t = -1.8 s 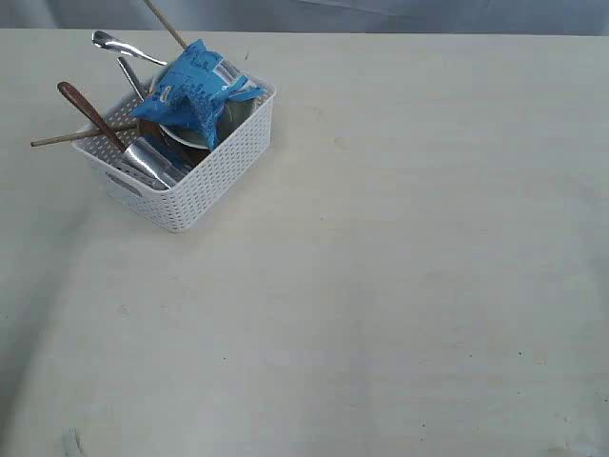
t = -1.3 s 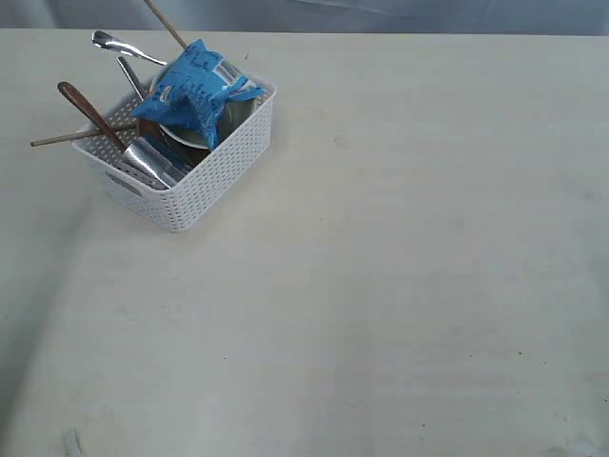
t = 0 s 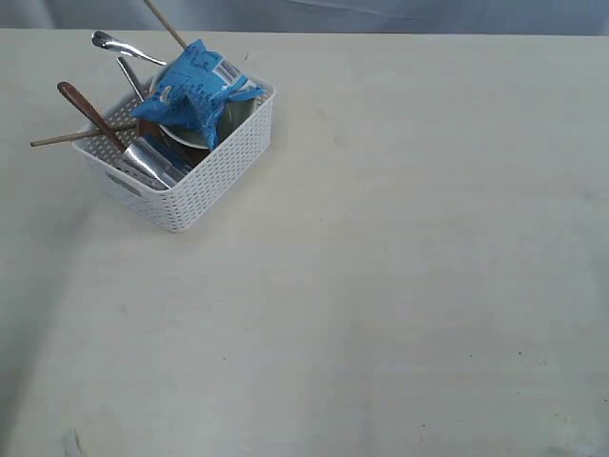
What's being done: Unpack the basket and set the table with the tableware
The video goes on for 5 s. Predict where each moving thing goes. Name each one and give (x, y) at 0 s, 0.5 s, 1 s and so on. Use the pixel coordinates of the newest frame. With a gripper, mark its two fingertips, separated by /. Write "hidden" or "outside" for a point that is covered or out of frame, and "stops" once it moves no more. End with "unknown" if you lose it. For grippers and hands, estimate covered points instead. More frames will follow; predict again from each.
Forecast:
blue snack bag: (197, 91) (197, 91) (197, 91) (197, 91) (197, 91) (200, 98) (210, 89) (312, 46) (478, 83) (507, 153) (500, 172)
robot's left gripper: outside outside outside (142, 39)/(185, 58) (185, 56)/(229, 83) (195, 87)/(224, 105) (205, 81)/(207, 83) (325, 27)/(326, 28) (488, 72)/(489, 73) (521, 149)/(523, 150) (511, 150)/(520, 161)

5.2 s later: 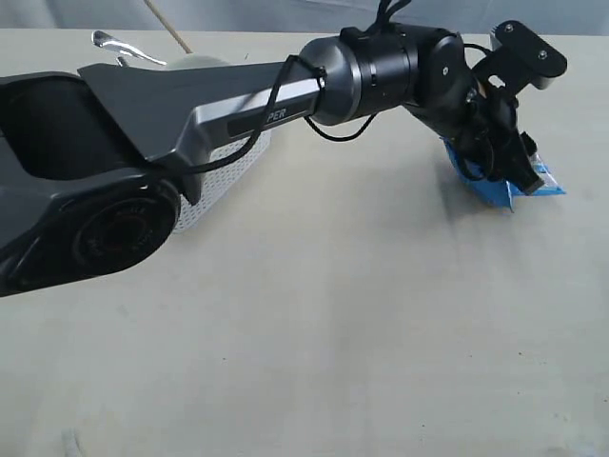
robot's left gripper: (500, 139)/(532, 172) (519, 112)/(524, 117) (428, 6)/(428, 6) (221, 11)/(221, 11) (138, 25)/(138, 25) (28, 60)/(28, 60) outside (132, 13)/(145, 16) (143, 78)/(175, 92) (155, 88)/(186, 100) (173, 92)/(175, 93)

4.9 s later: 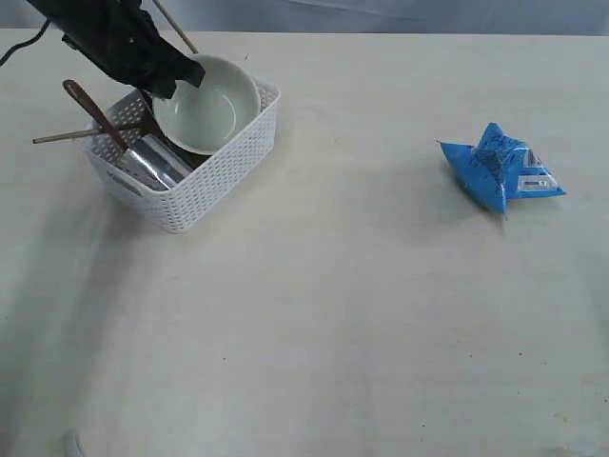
white ceramic bowl: (207, 105) (207, 105) (206, 87) (206, 69) (214, 68) (280, 168) (347, 268) (379, 306) (388, 304) stops
steel table knife: (158, 120) (158, 120) (172, 123) (186, 126) (197, 129) hidden hidden hidden (197, 129) stops
robot's left gripper: (172, 93)/(175, 94) (172, 91)/(175, 92) (171, 77)/(173, 78) (172, 65)/(174, 66) (168, 33)/(170, 34) outside (312, 244)/(314, 245) (344, 278)/(346, 280) (339, 274)/(355, 284) (335, 240)/(372, 264) (289, 105)/(290, 106)

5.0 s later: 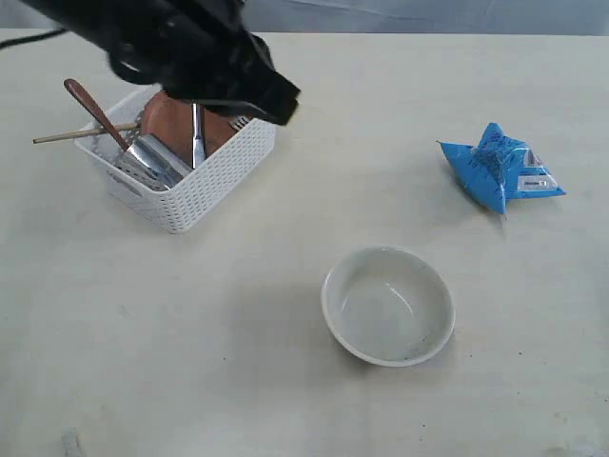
robot's left gripper: (289, 105)/(290, 106) (42, 15)/(42, 15) outside (79, 27)/(82, 28) (115, 36)/(149, 57) (166, 32)/(205, 39) (176, 84)/(212, 85) (188, 99)/(221, 99) (188, 104)/(221, 105) (194, 109)/(206, 109) (193, 110)/(204, 110)
robot's right gripper: outside outside (539, 201)/(539, 201) (425, 206)/(425, 206) (422, 213)/(422, 213) stops

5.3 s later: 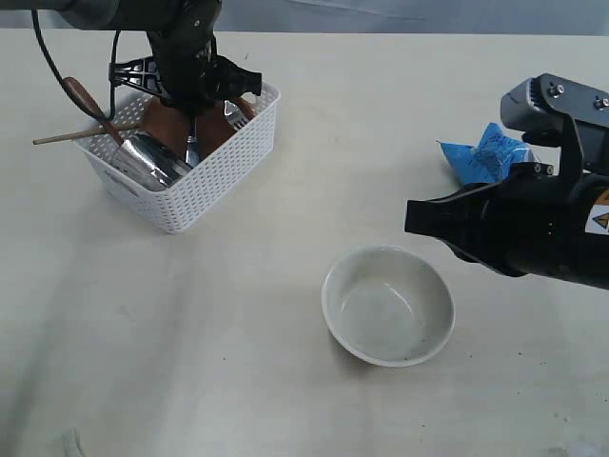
steel table knife: (193, 130) (195, 115) (195, 97) (186, 106) (177, 115) (167, 152) (182, 259) (202, 305) (213, 328) (219, 334) (215, 324)
robot's left gripper: (192, 110)/(203, 111) (196, 87)/(207, 88) (194, 65)/(205, 65) (185, 9)/(197, 9) outside (169, 100)/(185, 103) (202, 215)/(217, 219) (224, 256)/(238, 260) (230, 291)/(243, 293) (229, 284)/(242, 285) (225, 281)/(238, 282)
robot's right gripper: (422, 215)/(422, 215) (422, 215)/(422, 215) (422, 215)/(422, 215) (422, 215)/(422, 215) (432, 198)/(432, 198) (438, 210)/(438, 210) (439, 199)/(439, 199) stops

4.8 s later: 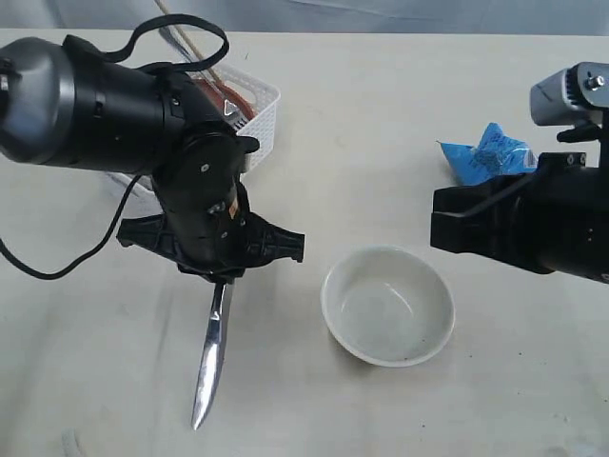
steel table knife: (215, 324) (215, 326) (219, 318) (214, 312) (224, 318) (231, 323) stops
robot's left gripper: (223, 280)/(236, 281) (225, 281)/(238, 283) (227, 274)/(240, 275) (222, 270)/(234, 271) (219, 283)/(233, 284) (222, 257)/(256, 259) (248, 194)/(248, 194) (173, 34)/(174, 34) (94, 64)/(114, 55) (60, 5)/outside outside
robot's right gripper: (439, 203)/(439, 203) (439, 203)/(439, 203) (439, 203)/(439, 203) (439, 203)/(439, 203) (439, 203)/(439, 203) (439, 201)/(439, 201) (439, 201)/(439, 201) (440, 204)/(440, 204) (413, 204)/(413, 204) (419, 230)/(419, 230) (421, 230)/(421, 230)

